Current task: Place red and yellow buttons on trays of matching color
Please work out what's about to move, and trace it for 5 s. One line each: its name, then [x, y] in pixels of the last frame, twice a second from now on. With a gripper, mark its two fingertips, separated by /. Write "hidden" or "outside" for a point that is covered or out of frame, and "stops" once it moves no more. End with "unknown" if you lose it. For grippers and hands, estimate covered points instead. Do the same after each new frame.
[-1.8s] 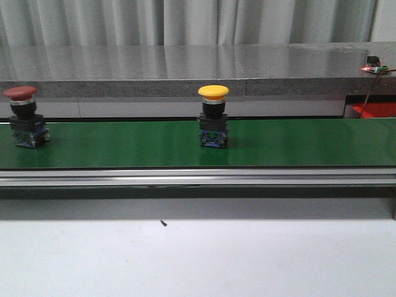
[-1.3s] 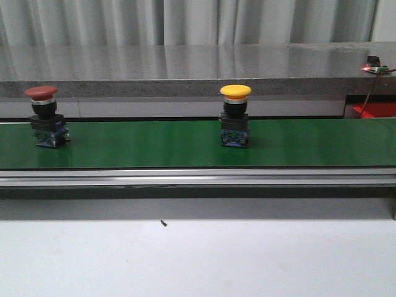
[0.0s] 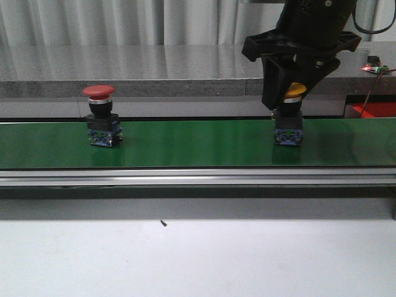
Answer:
yellow mushroom push button: [290, 114] [317, 64] hidden hidden hidden hidden hidden hidden hidden hidden hidden
red mushroom push button: [103, 116] [123, 116] [144, 116] [164, 116] [184, 115] [205, 115] [227, 115] [250, 115] [274, 114] [296, 114] [307, 111]
robot's right gripper: [272, 106]/[293, 103] [294, 57]/[317, 56] outside outside outside outside outside outside [361, 107]/outside [298, 103]/[332, 98] [291, 107]/[311, 104]

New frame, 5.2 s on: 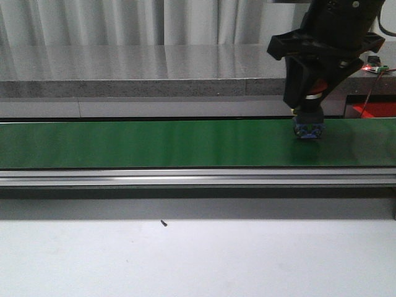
robot's right gripper: [296, 104]/[316, 101] outside outside [395, 104]/outside [389, 107]/outside [391, 62]/outside outside outside outside stops

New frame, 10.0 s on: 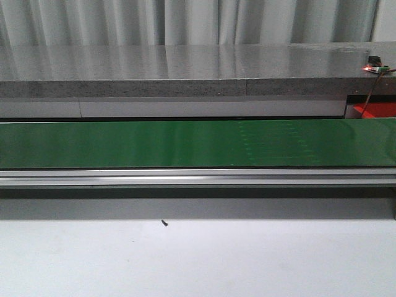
yellow mushroom push button: hidden hidden hidden hidden hidden hidden [6, 119] [19, 119] [38, 119] [58, 119] [79, 119]

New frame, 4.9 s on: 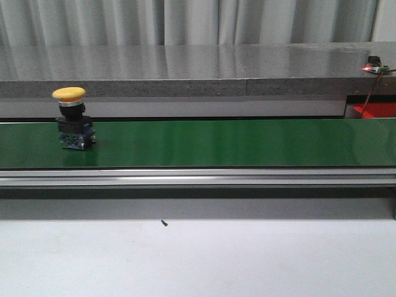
yellow mushroom push button: [74, 119] [96, 118] [119, 118] [142, 118] [163, 118] [185, 118] [208, 118] [229, 117] [252, 116] [275, 116] [295, 114]
red push button with yellow tab: hidden hidden hidden hidden hidden [16, 122] [38, 122] [59, 121] [82, 121] [105, 121] [128, 121]
robot's right gripper: outside outside outside outside outside outside outside outside [356, 32]/[373, 32] [279, 69]/[328, 75] [277, 100]/[315, 103]

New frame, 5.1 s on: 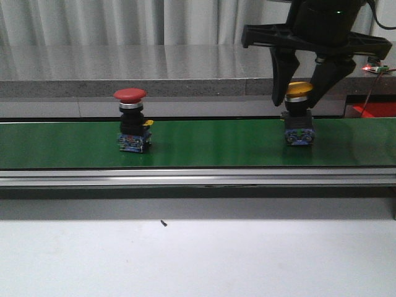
yellow mushroom push button: [299, 114] [303, 101] hidden hidden hidden hidden hidden hidden hidden hidden hidden
red push button with yellow tab: [133, 121] [157, 120] [180, 120] [204, 120] [226, 119] [250, 119] [273, 119] [298, 119] [322, 118] [347, 118] [361, 118]
robot's right gripper: [282, 102]/[311, 104] [310, 62]/[339, 64] outside outside outside outside outside outside outside [363, 78]/outside [340, 109]/[381, 111]

